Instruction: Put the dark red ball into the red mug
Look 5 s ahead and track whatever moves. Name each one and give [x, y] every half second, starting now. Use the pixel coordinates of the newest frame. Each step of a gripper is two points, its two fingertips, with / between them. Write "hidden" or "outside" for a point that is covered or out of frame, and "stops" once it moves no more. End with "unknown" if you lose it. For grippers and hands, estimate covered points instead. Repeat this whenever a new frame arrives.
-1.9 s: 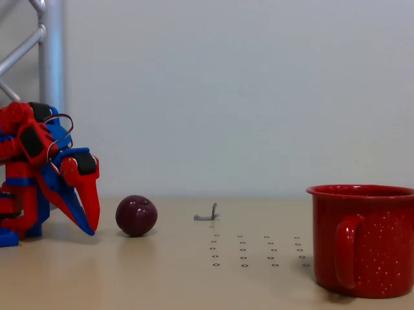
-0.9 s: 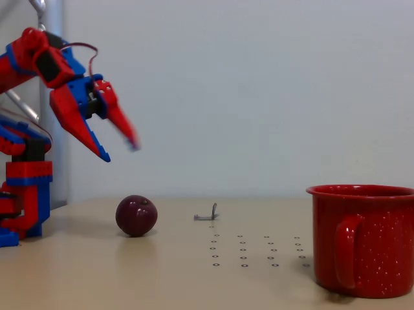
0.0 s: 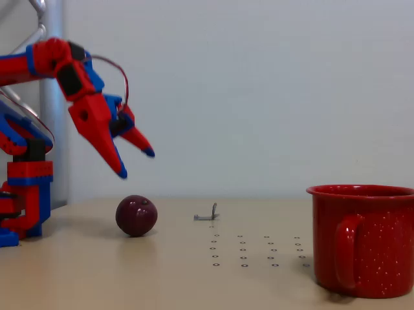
dark red ball: [136, 216] [136, 216] [136, 216] [136, 216] [136, 216] [136, 216] [127, 216] [115, 217] [111, 214] [107, 211] [103, 208]
gripper: [125, 171]/[158, 164] [136, 198]/[162, 191] [143, 203]/[160, 194] [125, 207]/[147, 196] [127, 214]/[149, 202] [128, 224]/[149, 212] [139, 225]/[155, 215] [126, 222]/[148, 211] [110, 213]/[138, 204] [103, 204]/[133, 196] [102, 179]/[125, 176]

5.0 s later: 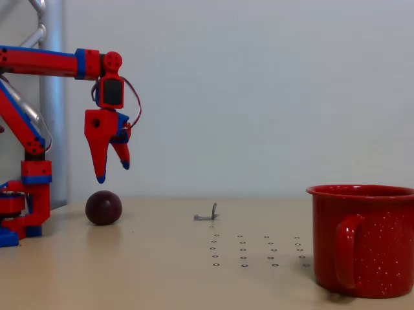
gripper: [102, 179]/[125, 176] [91, 181]/[109, 182] [102, 180]/[116, 182] [119, 189]/[121, 183] [123, 195]/[114, 188] [114, 195]/[98, 189] [105, 198]/[94, 192] [104, 206]/[96, 200] [102, 212]/[97, 206] [104, 212]/[99, 205] [99, 222]/[95, 214]

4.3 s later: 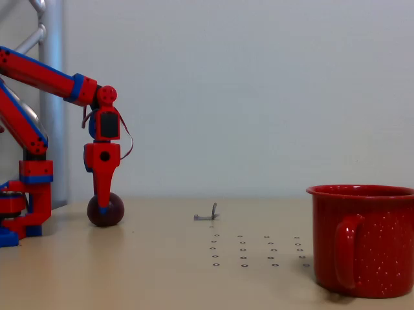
dark red ball: [105, 209] [108, 210] [110, 210] [111, 211] [117, 207] [159, 174] [214, 136] [254, 117] [281, 110] [309, 102] [330, 118]
gripper: [103, 212]/[99, 205] [101, 213]/[97, 206] [100, 228]/[95, 219] [113, 220]/[105, 212] [113, 220]/[107, 214] [150, 188]/[151, 181] [212, 149]/[218, 142] [262, 116]/[269, 112] [286, 91]/[296, 90] [308, 108]/[320, 106] [327, 131]/[340, 127]

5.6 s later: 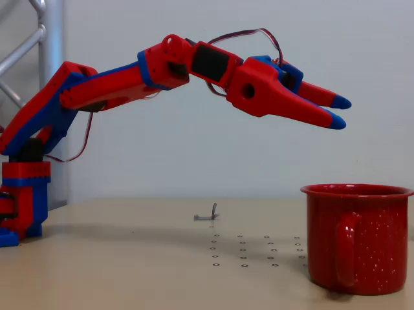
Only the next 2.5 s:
gripper: [338, 122]/[357, 108] [238, 96]/[239, 96] [158, 147]/[158, 147] [100, 231]/[100, 231] [97, 236]/[97, 236] [100, 234]/[100, 234]

